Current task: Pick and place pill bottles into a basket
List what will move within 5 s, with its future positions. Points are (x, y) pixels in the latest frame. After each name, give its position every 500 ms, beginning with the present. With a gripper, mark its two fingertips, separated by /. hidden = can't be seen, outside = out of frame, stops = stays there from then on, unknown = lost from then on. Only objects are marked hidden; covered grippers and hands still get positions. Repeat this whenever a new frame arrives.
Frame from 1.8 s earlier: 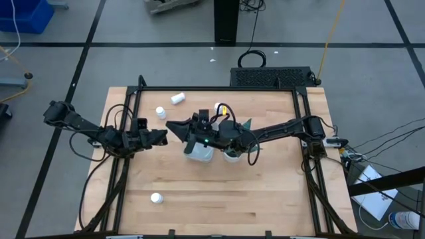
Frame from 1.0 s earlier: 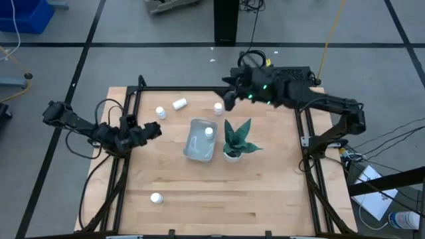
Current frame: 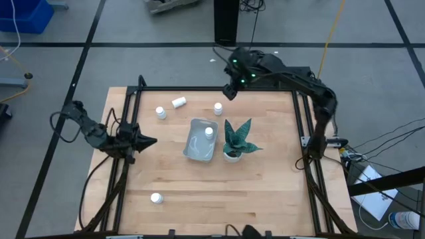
white pill bottle: (179, 102) (177, 100) (178, 100) (178, 100) (177, 99) (175, 97) (169, 97) (154, 102) (147, 104) (152, 102) (156, 100)
white pill bottle: (218, 109) (218, 109) (218, 109) (218, 110) (212, 108) (197, 103) (185, 99) (185, 104) (182, 106) (175, 102) (169, 99)
robot's left gripper: (157, 140)/(157, 140) (160, 146)/(160, 146) (160, 146)/(159, 146) (159, 146)/(159, 146) (159, 145)/(159, 145) (159, 144)/(159, 146) (159, 145)/(159, 146) (160, 145)/(159, 146) (157, 142)/(156, 142) (160, 153)/(159, 154) (165, 175)/(165, 183)
robot's right gripper: (223, 93)/(230, 86) (215, 102)/(222, 96) (214, 105)/(221, 99) (216, 109)/(223, 103) (214, 111)/(220, 105) (215, 110)/(218, 106) (213, 109)/(215, 107) (204, 110)/(206, 106) (194, 126)/(197, 122) (184, 145)/(188, 141) (187, 167)/(190, 161)

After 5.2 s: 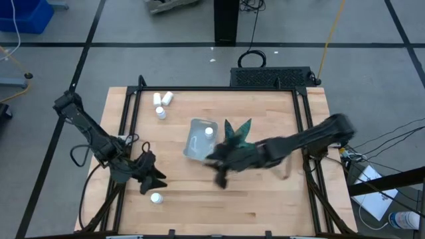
white pill bottle: (157, 198) (157, 198) hidden hidden hidden hidden (157, 197) (162, 196) (173, 175) (187, 142) (197, 138)
robot's left gripper: (166, 178)/(167, 185) (164, 177)/(166, 184) (160, 180)/(163, 189) (156, 190)/(161, 199) (154, 192)/(161, 200) (151, 192)/(159, 201) (153, 193)/(159, 200) (155, 194)/(160, 199) (170, 171)/(175, 173) (181, 138)/(186, 140) (193, 133)/(197, 137)
robot's right gripper: (204, 163)/(206, 158) (259, 124)/(260, 122) (265, 133)/(266, 131) stops

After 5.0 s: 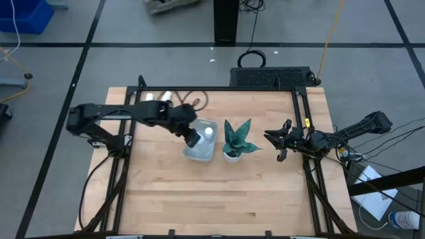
white pill bottle: (197, 138) (207, 137) hidden (206, 150) (204, 152) stops
robot's left gripper: (193, 133)/(197, 137) (198, 139)/(201, 144) (200, 147)/(204, 153) (201, 146)/(206, 153) (198, 139)/(203, 146) (165, 115)/(172, 120) (150, 103)/(158, 107) (152, 96)/(160, 98) (153, 104)/(164, 106) (153, 112)/(164, 114) (153, 108)/(164, 111)

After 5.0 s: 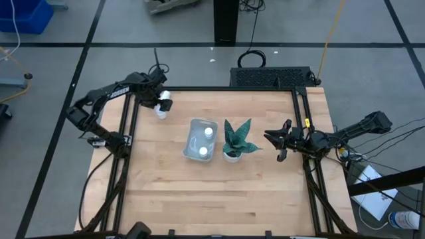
white pill bottle: (161, 113) (161, 113) (160, 113) (162, 116) (170, 120) (183, 123) (191, 124) hidden hidden hidden (199, 133)
robot's left gripper: (153, 108)/(164, 111) (154, 109)/(164, 112) (157, 110)/(163, 112) (158, 114)/(163, 115) (165, 119)/(170, 120) (180, 116)/(184, 119) (188, 124)/(192, 128) (193, 127)/(196, 132) (195, 128)/(198, 133) (195, 128)/(199, 135) (184, 108)/(190, 115)

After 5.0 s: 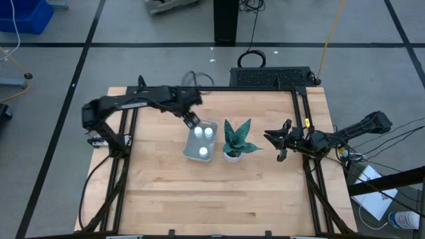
white pill bottle: hidden (149, 100) (149, 100) (149, 100) (151, 100) (153, 101) (154, 103) (156, 103) (159, 98) (162, 101) (163, 129)
robot's left gripper: (184, 108)/(190, 115) (156, 91)/(165, 94) (145, 93)/(154, 93) (146, 95)/(154, 95) (148, 97)/(156, 96) (147, 100)/(156, 100) (151, 102)/(157, 101) (153, 100)/(159, 100) (159, 90)/(165, 90) (160, 99)/(166, 100) (160, 123)/(166, 125)

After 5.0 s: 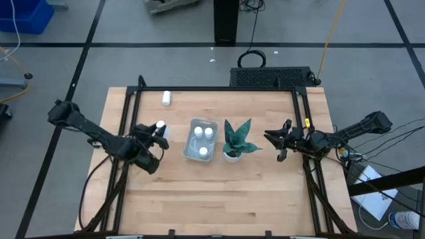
white pill bottle: (163, 129) (165, 135) (169, 138) (169, 139) (173, 142) (175, 142) (175, 142) (175, 142) (175, 142) (175, 142) hidden
robot's left gripper: (160, 123)/(166, 125) (164, 129)/(169, 132) (167, 133)/(173, 136) (167, 135)/(175, 140) (172, 137)/(180, 142) (172, 133)/(180, 139) (158, 132)/(166, 138) (161, 128)/(169, 136) (170, 128)/(178, 136) (169, 134)/(176, 142) (170, 138)/(177, 145)

